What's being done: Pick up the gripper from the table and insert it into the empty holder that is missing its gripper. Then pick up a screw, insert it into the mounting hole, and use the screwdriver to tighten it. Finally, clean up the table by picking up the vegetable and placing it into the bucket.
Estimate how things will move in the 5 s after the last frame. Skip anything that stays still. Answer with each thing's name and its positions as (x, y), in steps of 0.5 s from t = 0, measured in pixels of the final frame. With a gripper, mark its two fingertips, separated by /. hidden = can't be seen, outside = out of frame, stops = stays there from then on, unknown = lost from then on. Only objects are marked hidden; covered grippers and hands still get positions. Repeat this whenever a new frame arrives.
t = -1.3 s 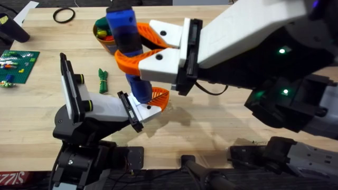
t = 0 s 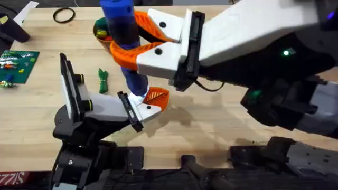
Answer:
blue electric screwdriver: (126, 46) (126, 50) (126, 50) (125, 50) (126, 49) (126, 48) (126, 48) (126, 48) (126, 48) (138, 43) (160, 55)
left gripper: (168, 91)/(169, 93) (168, 91)/(169, 93) (168, 91)/(169, 93) (168, 91)/(169, 93) (168, 91)/(169, 93) (169, 92)/(170, 94) (169, 92)/(170, 94) (169, 92)/(170, 94) (169, 92)/(170, 94) (168, 90)/(169, 92) (155, 81)/(161, 84)
right gripper: (111, 44)/(121, 17) (112, 46)/(121, 20) (111, 46)/(121, 20) (111, 46)/(120, 20) (111, 45)/(120, 19) (111, 44)/(120, 19) (111, 43)/(120, 18) (111, 43)/(120, 18) (111, 43)/(120, 18) (123, 39)/(134, 14) (158, 42)/(172, 21)

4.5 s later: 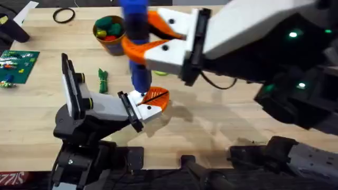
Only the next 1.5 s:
blue electric screwdriver: (138, 43) (160, 55) (182, 67) (199, 77)
left gripper: (168, 90)/(169, 92) (155, 81)/(161, 84) (141, 71)/(152, 76) (130, 64)/(146, 70)
right gripper: (123, 39)/(134, 14) (158, 42)/(172, 21) (194, 45)/(211, 28) (222, 47)/(242, 34)

